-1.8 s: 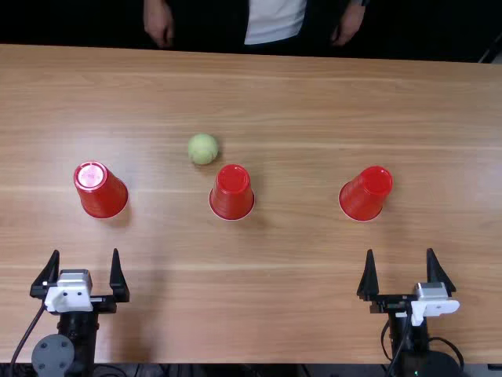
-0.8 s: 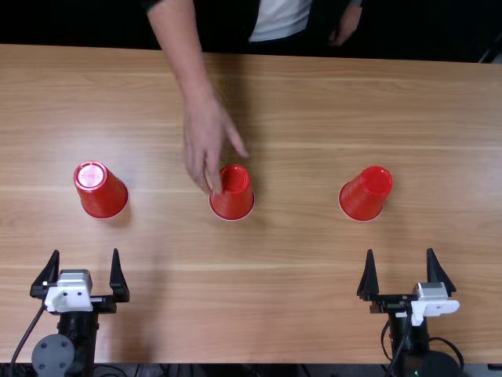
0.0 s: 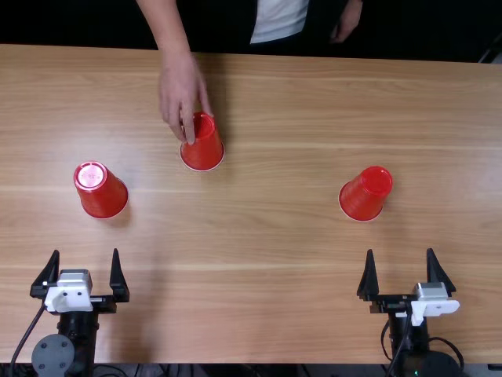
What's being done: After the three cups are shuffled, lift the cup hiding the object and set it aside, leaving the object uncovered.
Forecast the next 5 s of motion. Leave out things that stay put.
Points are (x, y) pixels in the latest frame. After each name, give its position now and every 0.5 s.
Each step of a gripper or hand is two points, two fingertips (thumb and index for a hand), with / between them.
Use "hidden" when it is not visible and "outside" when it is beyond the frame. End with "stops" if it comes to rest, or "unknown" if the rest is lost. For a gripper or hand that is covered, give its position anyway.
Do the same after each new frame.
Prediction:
red plastic cup: (202, 142) (228, 175) (233, 186) (235, 192) (213, 184) (148, 168) (117, 184) (117, 184) (128, 171) (187, 156) (307, 177)
red plastic cup: (101, 190) (101, 190) (101, 190) (101, 191) (132, 205) (220, 218) (242, 190) stops
red plastic cup: (365, 194) (365, 194) (365, 194) (365, 194) (365, 194) (365, 194) (365, 194) (365, 194) (363, 203) (316, 208) (188, 181)
hand on the left: (210, 116)/(191, 143) (238, 149)/(220, 178) (191, 136)/(166, 159) (140, 129)/(116, 153) (131, 149)/(126, 184) (208, 167)/(218, 200) (225, 136)/(235, 163) (169, 117)/(175, 148) (123, 121)/(117, 143) (185, 116)/(186, 135) (302, 132)/(316, 152)
hand on the right: (332, 38)/(336, 42) (338, 33)/(342, 37) (344, 40)/(350, 49) (313, 84)/(318, 97) (217, 154)/(218, 168) (158, 120)/(148, 141) (141, 116)/(124, 145) (235, 93)/(238, 120) (338, 134)/(352, 162) (303, 162)/(312, 192) (187, 136)/(176, 162)

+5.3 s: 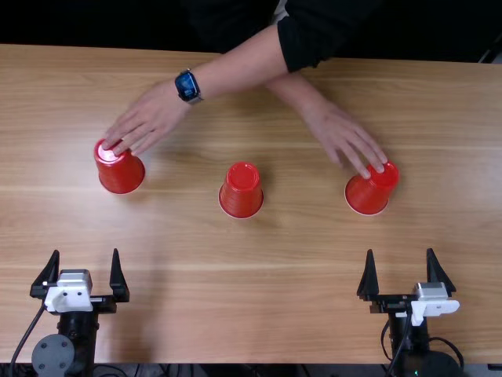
red plastic cup: (119, 167) (114, 172) (109, 177) stops
hand on the left: (365, 141)/(386, 162) (306, 94)/(318, 114) (247, 47)/(251, 67) (135, 38)/(128, 44) (161, 24)/(155, 32) (165, 4)/(157, 7) outside (169, 31)/(163, 27) (175, 35)/(168, 30) (181, 38)/(173, 33) (186, 44)/(178, 42)
hand on the right: (125, 122)/(104, 146) (164, 92)/(146, 113) (202, 63)/(189, 79) outside (338, 24)/(342, 25) (342, 29)/(348, 27) (342, 31)/(348, 30) (339, 31)/(345, 28) (336, 34)/(343, 31) (334, 38)/(342, 34) (334, 40)/(342, 39)
robot's left gripper: (61, 250)/(117, 249) (61, 250)/(117, 249) (61, 250)/(117, 249) (61, 250)/(117, 249) (61, 250)/(117, 249) (47, 242)/(108, 242) (30, 232)/(97, 231) (27, 230)/(95, 229) (35, 230)/(100, 228) (39, 227)/(102, 225) (39, 225)/(102, 223)
robot's right gripper: (371, 249)/(428, 247) (371, 249)/(428, 247) (371, 249)/(428, 247) (371, 249)/(428, 247) (373, 248)/(431, 248) (389, 241)/(452, 242) (398, 229)/(464, 228) (395, 220)/(458, 217) (382, 214)/(440, 210) (384, 183)/(439, 182) (372, 173)/(422, 172)

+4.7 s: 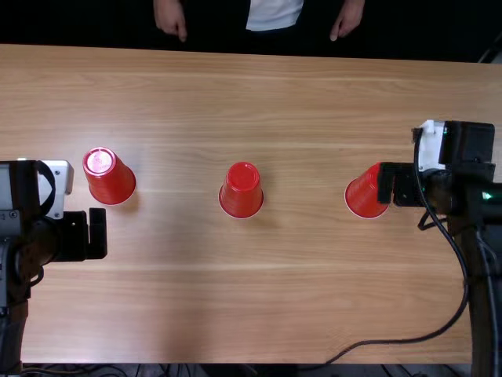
red plastic cup: (371, 191) (371, 191) (371, 191) (372, 191) (373, 192) (383, 183) (432, 194) (433, 234) (426, 242) (420, 242) (420, 242)
hand on the left: (184, 40)/(176, 35) (187, 48)/(180, 48) stops
robot's left gripper: (39, 225)/(102, 223) (40, 223)/(103, 221) (42, 222)/(104, 220) (42, 222)/(104, 220) (42, 222)/(104, 220) (42, 222)/(104, 220) (43, 222)/(105, 220) (43, 222)/(105, 220) (42, 223)/(105, 221) (43, 229)/(105, 227) (42, 235)/(105, 234)
robot's right gripper: (379, 174)/(431, 174) (368, 174)/(416, 174) (361, 173)/(407, 173) (360, 174)/(400, 174) (365, 176)/(393, 176) (378, 160)/(409, 161) (435, 173)/(468, 181) (430, 217)/(460, 227) (425, 221)/(460, 232) (422, 215)/(466, 228) (398, 178)/(452, 180)

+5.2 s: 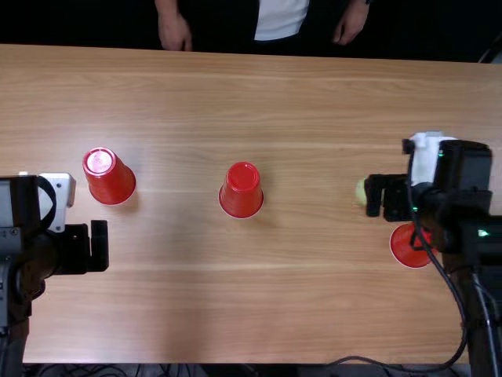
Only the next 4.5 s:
robot's left gripper: (41, 236)/(104, 234) (37, 245)/(102, 244) (33, 272)/(99, 270) (41, 294)/(105, 293) (51, 306)/(111, 305) (54, 273)/(113, 273) (70, 251)/(126, 256) (73, 248)/(127, 252) stops
robot's right gripper: (363, 181)/(417, 176) (349, 204)/(403, 195) (362, 237)/(420, 228) (371, 277)/(430, 269) (382, 294)/(440, 292) (391, 280)/(451, 279) (390, 250)/(450, 249) (371, 250)/(424, 250) stops

